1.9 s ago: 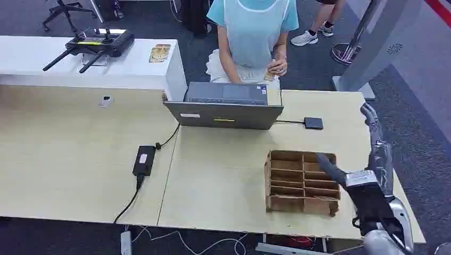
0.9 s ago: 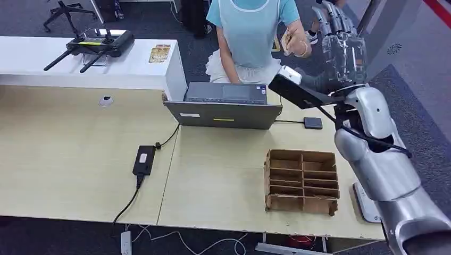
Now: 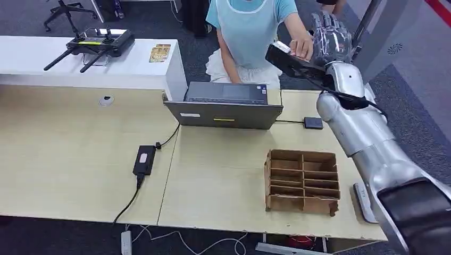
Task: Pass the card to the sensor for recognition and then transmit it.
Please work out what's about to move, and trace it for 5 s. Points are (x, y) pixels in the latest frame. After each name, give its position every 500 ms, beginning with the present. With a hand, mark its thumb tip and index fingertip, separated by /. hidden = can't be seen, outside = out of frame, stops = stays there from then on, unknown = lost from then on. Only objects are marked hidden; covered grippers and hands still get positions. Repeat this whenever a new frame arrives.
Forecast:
yellow printed card: (300, 56) (310, 54) (310, 52) (314, 49) (348, 39) (366, 63) (400, 121) (407, 138) (407, 161) (402, 183) (399, 197)
robot hand: (297, 62)/(314, 14) (309, 59)/(314, 41) (310, 58)/(313, 48) (314, 55)/(316, 45) (350, 44)/(354, 30) (374, 63)/(384, 56) (409, 123)/(419, 120) (416, 140)/(425, 136) (416, 162)/(425, 158) (411, 184)/(420, 180) (407, 198)/(416, 194)
human hand on the right: (291, 48)/(297, 54) (301, 56)/(307, 59) (302, 58)/(307, 61) (295, 54)/(302, 58) (265, 82)/(273, 89) stops

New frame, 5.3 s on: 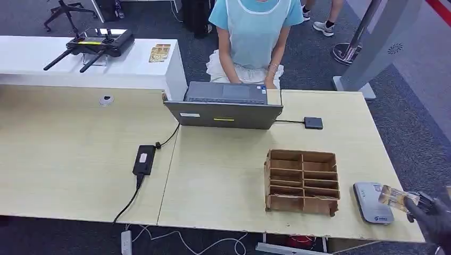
yellow printed card: (398, 199) (394, 199) (392, 204) (391, 208) (395, 209) (396, 198) (404, 155) (412, 112) (387, 45) (322, 34) (300, 44)
robot hand: (407, 200)/(414, 196) (402, 199)/(409, 195) (399, 204)/(407, 200) (397, 209)/(406, 205) (401, 208)/(409, 205) (403, 198)/(411, 194) (412, 154)/(420, 151) (421, 111)/(428, 107) (390, 51)/(390, 35) (326, 41)/(324, 29) (305, 50)/(302, 38)
human hand on the right: (265, 85)/(271, 91) (265, 85)/(271, 91) (265, 85)/(271, 91) (265, 85)/(271, 91) (265, 85)/(271, 91) (265, 85)/(271, 91) (265, 85)/(270, 91) (264, 85)/(270, 91) (264, 84)/(269, 90) (263, 83)/(269, 90) (268, 75)/(274, 83)

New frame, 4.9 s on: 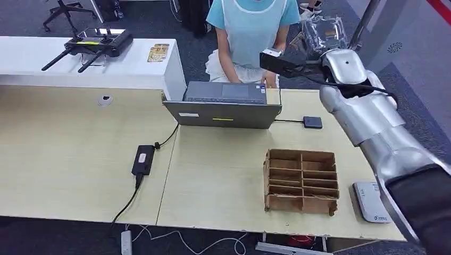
yellow printed card: (301, 42) (296, 51) (298, 54) (300, 51) hidden hidden hidden hidden hidden hidden hidden
robot hand: (306, 48)/(303, 37) (300, 56)/(296, 46) (302, 59)/(298, 49) (297, 62)/(303, 17) (302, 62)/(323, 9) (307, 62)/(342, 1) (340, 127)/(375, 58) (336, 170)/(385, 115) (334, 192)/(379, 147) (347, 206)/(383, 166) (343, 207)/(365, 163)
human hand on the right: (263, 81)/(269, 88) (288, 52)/(292, 63) (293, 51)/(295, 62) (298, 48)/(300, 58) (279, 66)/(280, 74) (259, 85)/(261, 89) (248, 82)/(248, 87) stops

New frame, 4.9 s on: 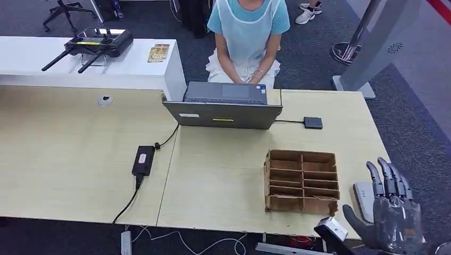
robot hand: (345, 206)/(369, 163) (337, 209)/(352, 164) (329, 210)/(339, 166) (327, 213)/(334, 168) (324, 214)/(330, 170) (324, 213)/(331, 170) (332, 206)/(343, 170) (332, 208)/(342, 170) (332, 208)/(341, 175) (332, 206)/(339, 183) (332, 205)/(338, 189)

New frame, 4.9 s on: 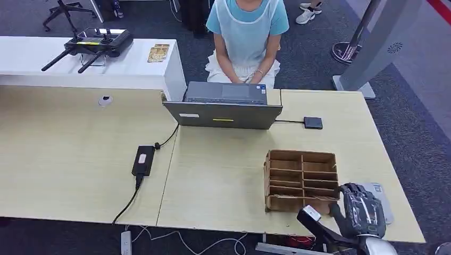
yellow printed card: (321, 199) (321, 199) (321, 199) (321, 199) (321, 199) (321, 199) (321, 196) (321, 189) (320, 188) (316, 192) (314, 180)
robot hand: (332, 205)/(338, 189) (332, 205)/(338, 189) (332, 205)/(337, 186) (332, 204)/(337, 182) (330, 203)/(336, 180) (328, 203)/(334, 182) (329, 199)/(330, 191) (328, 198)/(329, 190) (326, 197)/(327, 189) (324, 194)/(319, 186) (330, 181)/(324, 175)

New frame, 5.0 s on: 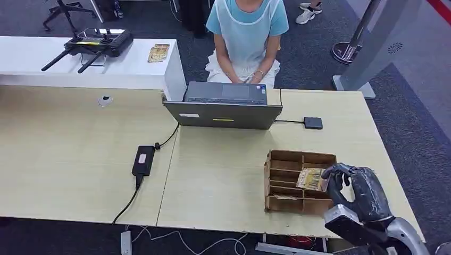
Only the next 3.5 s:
yellow printed card: (314, 180) (315, 161) (312, 105) (306, 42) (313, 32) (325, 49) (321, 51) (318, 49)
robot hand: (330, 181)/(324, 175) (335, 164)/(327, 157) (333, 105)/(324, 98) (324, 43)/(317, 35) (325, 33)/(320, 24) (333, 49)/(330, 41) (330, 48)/(328, 40) (330, 47)/(328, 37)
human hand on the right: (248, 82)/(248, 87) (248, 82)/(248, 87) (248, 82)/(248, 87) (248, 81)/(247, 86) (260, 67)/(255, 74) (310, 45)/(330, 58) (319, 55)/(328, 61) (315, 56)/(323, 61)

